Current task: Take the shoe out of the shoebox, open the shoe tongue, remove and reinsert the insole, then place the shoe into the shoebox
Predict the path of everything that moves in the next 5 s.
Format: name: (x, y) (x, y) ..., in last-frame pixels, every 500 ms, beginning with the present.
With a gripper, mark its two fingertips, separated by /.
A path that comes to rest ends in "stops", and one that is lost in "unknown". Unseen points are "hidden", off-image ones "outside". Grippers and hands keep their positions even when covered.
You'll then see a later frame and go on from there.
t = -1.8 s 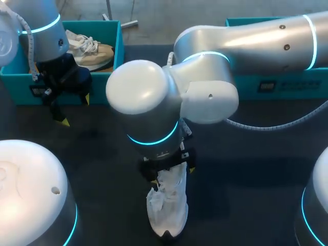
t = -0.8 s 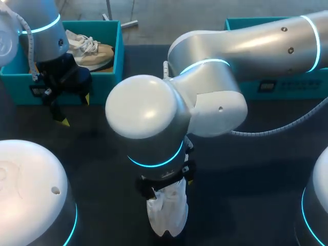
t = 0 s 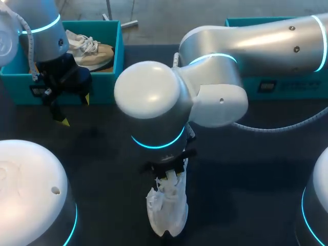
robot's right gripper: (167, 177)/(175, 175) (169, 170)/(177, 168) (161, 167)/(170, 164) (163, 163)/(171, 161) (159, 160)/(169, 158) (163, 153)/(176, 152) (167, 151)/(180, 143) (165, 153)/(180, 131) (169, 152)/(182, 128) (168, 146)/(176, 122) (171, 144)/(175, 126)

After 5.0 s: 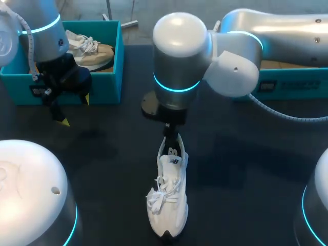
white sneaker with black logo: (169, 188) (169, 188) (169, 188) (169, 188) (172, 188) (179, 176) (185, 167) (191, 159) (209, 142) (229, 122) (249, 98)
robot's right gripper: (171, 144)/(175, 126) (173, 145)/(176, 125) (174, 145)/(176, 134) (173, 147)/(175, 136) (174, 145)/(175, 141) (178, 131)/(179, 127) (183, 118)/(183, 114) (185, 114)/(186, 110) (202, 94)/(202, 91) (213, 82)/(212, 79) (228, 61)/(227, 57)

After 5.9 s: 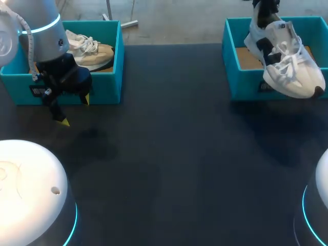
white sneaker with black logo: (284, 55) (303, 38) (316, 22) (315, 18) (314, 20) (313, 22) (303, 19) (294, 16) (286, 17) (283, 22) (285, 23)
robot's right gripper: (259, 21)/(258, 18) (282, 5)/(281, 2) outside outside outside (312, 2)/outside (315, 8)/(317, 6) (319, 8)/(323, 7) (324, 22)/(327, 22) (322, 25)/(326, 25) (324, 27)/(327, 27)

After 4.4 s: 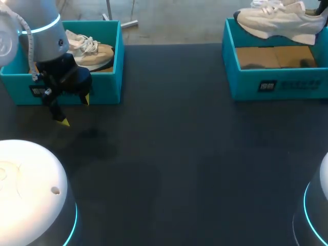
white sneaker with black logo: (282, 22) (284, 23) (288, 26) (290, 26) (291, 34) (293, 42) (293, 49) (290, 55) (288, 59) (285, 65) (285, 69)
robot's right gripper: (322, 25)/(326, 25) (324, 26)/(327, 26) (326, 29)/outside outside outside outside outside outside (327, 60)/outside (324, 66)/(327, 66) (322, 72)/(325, 72)

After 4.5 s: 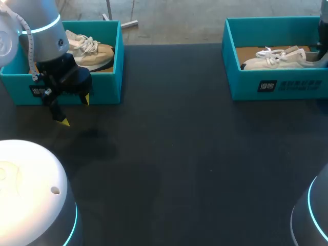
robot's left gripper: (84, 105)/(68, 124) (84, 105)/(68, 124) (84, 105)/(68, 124) (84, 105)/(68, 124) (84, 105)/(68, 124) (84, 105)/(68, 124) (84, 105)/(68, 124) (84, 105)/(68, 124) (84, 105)/(68, 124) (82, 102)/(65, 121) (71, 82)/(49, 99)
robot's right gripper: (324, 66)/(327, 66) (322, 72)/(325, 72) (322, 73)/(325, 72) (318, 71)/(327, 71) (313, 66)/outside (313, 52)/outside (312, 51)/outside stops

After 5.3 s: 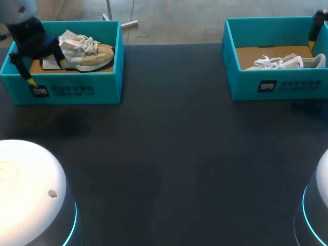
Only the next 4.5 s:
robot's left gripper: (59, 68)/(35, 82) (49, 52)/(22, 60) (48, 44)/(21, 51) (46, 35)/(21, 38) (45, 31)/(21, 32) (47, 36)/(24, 36) (49, 42)/(27, 42) (54, 48)/(32, 47) (53, 52)/(35, 51) (47, 53)/(39, 53)

